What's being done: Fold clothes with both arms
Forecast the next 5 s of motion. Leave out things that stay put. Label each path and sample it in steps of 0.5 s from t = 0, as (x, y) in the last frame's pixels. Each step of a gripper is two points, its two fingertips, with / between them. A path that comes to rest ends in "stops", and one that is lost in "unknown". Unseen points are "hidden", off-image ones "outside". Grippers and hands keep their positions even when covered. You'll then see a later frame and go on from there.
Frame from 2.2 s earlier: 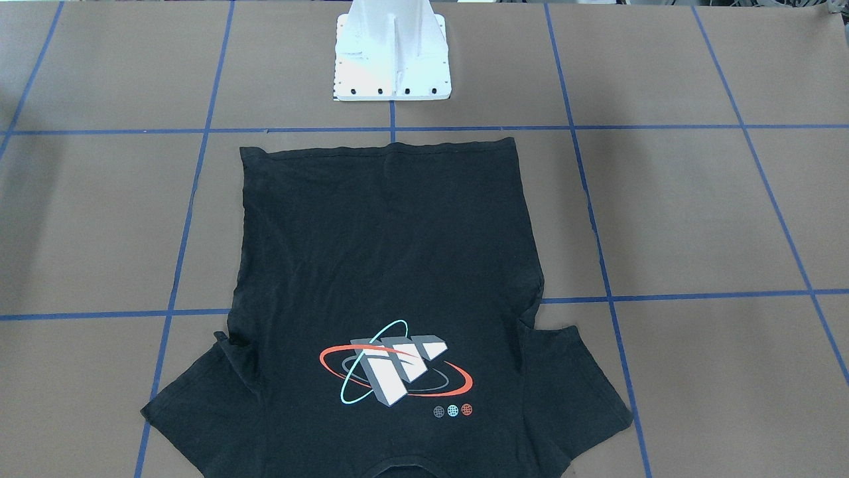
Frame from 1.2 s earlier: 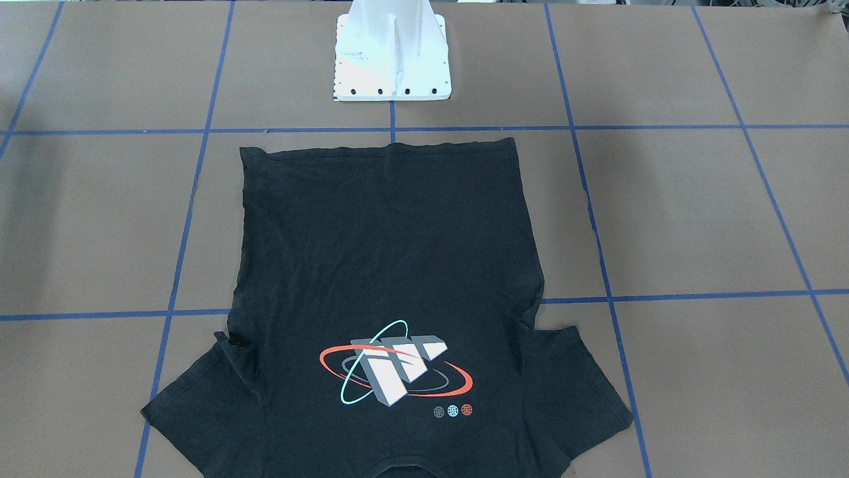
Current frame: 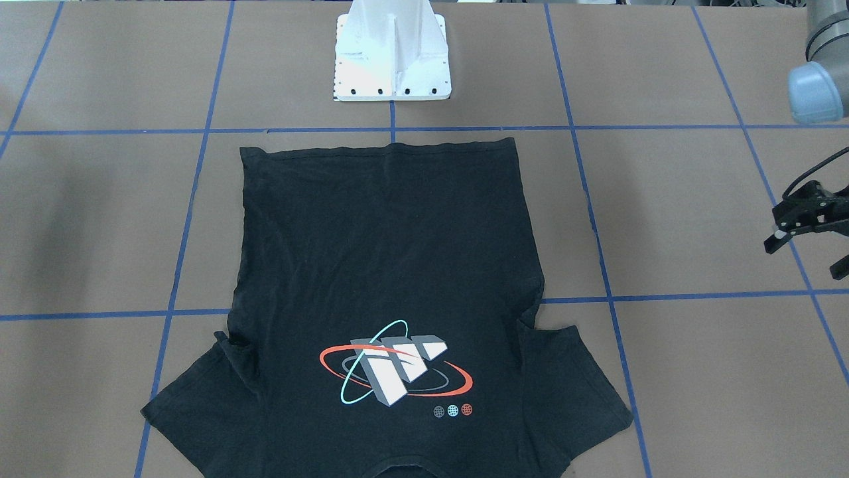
robot's left gripper: (831, 271)/(770, 248) (769, 321)/(714, 297) (734, 369)/(680, 349) (713, 374)/(659, 355) stops
robot's right gripper: outside (14, 355)/outside (115, 368)/(53, 389) (152, 399)/(94, 421) (174, 398)/(121, 419) (172, 405)/(126, 422) (170, 410)/(131, 425) (171, 410)/(134, 423) (169, 410)/(139, 422) (165, 412)/(144, 420) (162, 412)/(145, 419)

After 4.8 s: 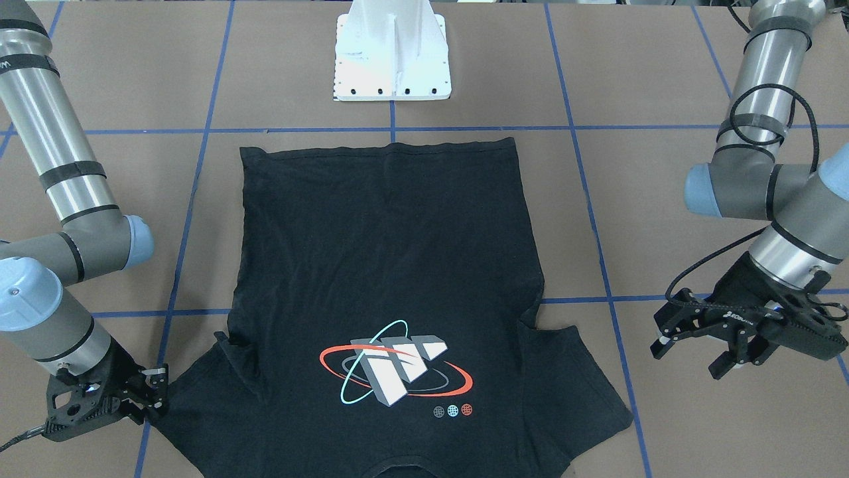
robot's left gripper: (709, 373)/(655, 354) (708, 374)/(654, 355) (708, 374)/(654, 355) (710, 374)/(656, 355) (711, 374)/(657, 356) (711, 374)/(657, 355) (710, 374)/(656, 355) (710, 377)/(656, 359) (685, 401)/(633, 390) (664, 413)/(619, 409) (652, 419)/(623, 418)
robot's right gripper: (163, 412)/(145, 419) (155, 415)/(152, 416) (165, 411)/(164, 411) (209, 399)/(209, 399) (286, 408)/(285, 408) (316, 433)/(315, 433) (328, 436)/(327, 436) (358, 426)/(335, 432) (369, 381)/(312, 391) (338, 343)/(283, 354) (317, 326)/(263, 337)

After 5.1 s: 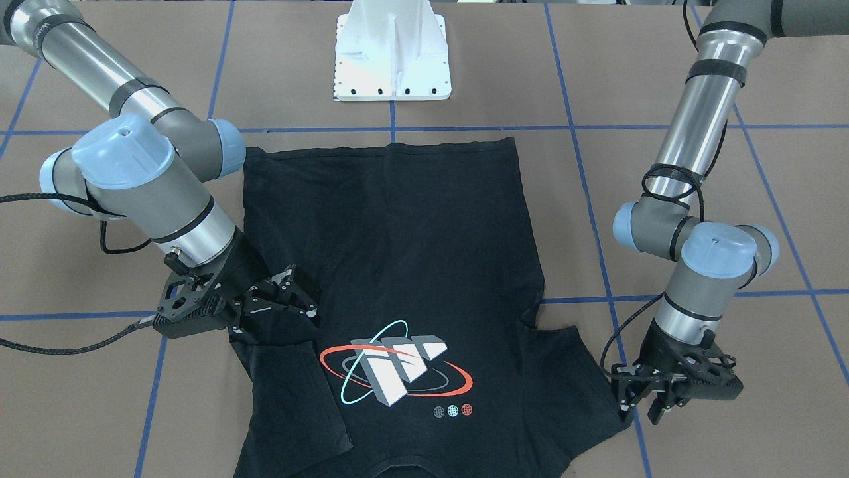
black printed T-shirt: (403, 321) (403, 321) (403, 321) (403, 321) (403, 321) (403, 321) (399, 319) (395, 317) (390, 315) stops
robot's left gripper: (650, 419)/(622, 418) (642, 415)/(616, 413) (641, 417)/(616, 416) (637, 417)/(615, 416) (631, 417)/(616, 416) (622, 416)/(620, 416) (606, 415)/(605, 414) (572, 401)/(571, 401) (517, 400)/(516, 400) (467, 423)/(465, 423) (466, 431)/(458, 431)

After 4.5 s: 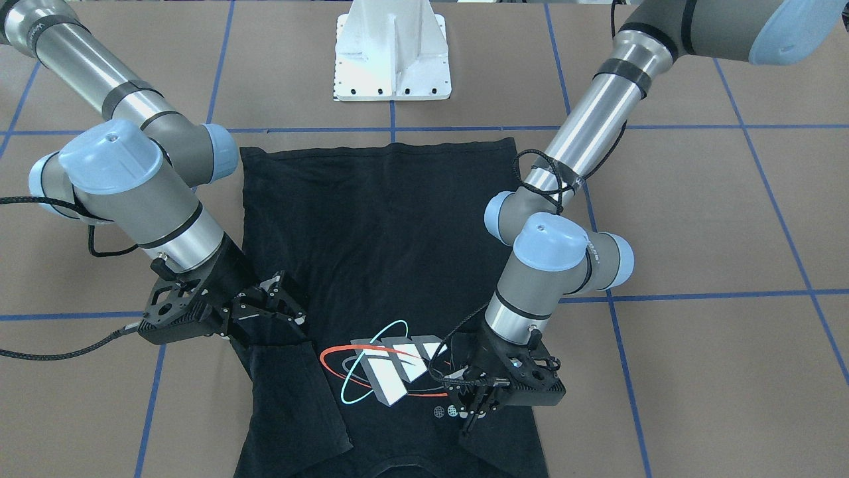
robot's left gripper: (465, 425)/(464, 425) (468, 431)/(456, 431) (483, 425)/(435, 423) (488, 387)/(441, 381) (531, 295)/(489, 284) (573, 207)/(535, 194) (588, 184)/(551, 170) stops
robot's right gripper: (305, 333)/(251, 344) (301, 333)/(247, 344) (300, 333)/(246, 344) (291, 320)/(240, 329) (260, 259)/(211, 264) (237, 202)/(192, 205) (256, 165)/(213, 168) (267, 149)/(226, 153) (267, 150)/(229, 153) stops

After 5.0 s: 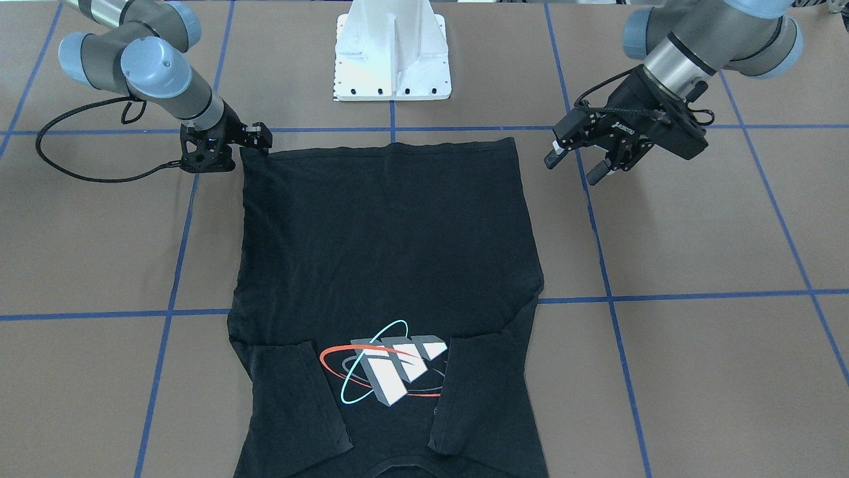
robot's left gripper: (586, 183)/(548, 167) (587, 183)/(549, 167) (588, 183)/(549, 168) (588, 184)/(549, 168) (587, 181)/(549, 166) (551, 162)/(516, 153) (529, 145)/(495, 141) (530, 146)/(496, 145) (524, 144)/(490, 143) (520, 143)/(485, 144) (517, 140)/(482, 140)
robot's right gripper: (267, 152)/(233, 154) (267, 151)/(238, 153) (264, 151)/(248, 152) (259, 150)/(258, 150) (262, 146)/(261, 146) stops

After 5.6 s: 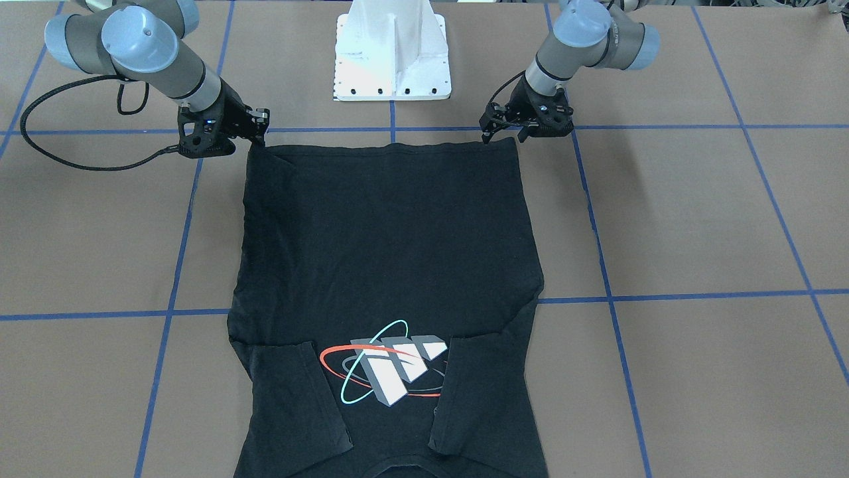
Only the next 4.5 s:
black printed T-shirt: (387, 313) (387, 313) (387, 313) (387, 313) (387, 312) (387, 295) (386, 244) (385, 198) (385, 189) (381, 198)
robot's left gripper: (517, 141)/(483, 142) (512, 142)/(484, 143) (507, 143)/(487, 144) (497, 144)/(496, 144) (493, 133)/(492, 133) (507, 115)/(505, 114) (510, 72)/(509, 72) (497, 16)/(496, 16) (494, 7)/(493, 7) (506, 26)/(505, 26)
robot's right gripper: (262, 141)/(261, 141) (261, 140)/(260, 140) (260, 140)/(259, 140) (260, 140)/(259, 140) (259, 136)/(258, 136) (254, 107)/(253, 107) (242, 69)/(241, 69) (229, 37)/(228, 37) (224, 38)/(224, 38) (208, 61)/(208, 61)

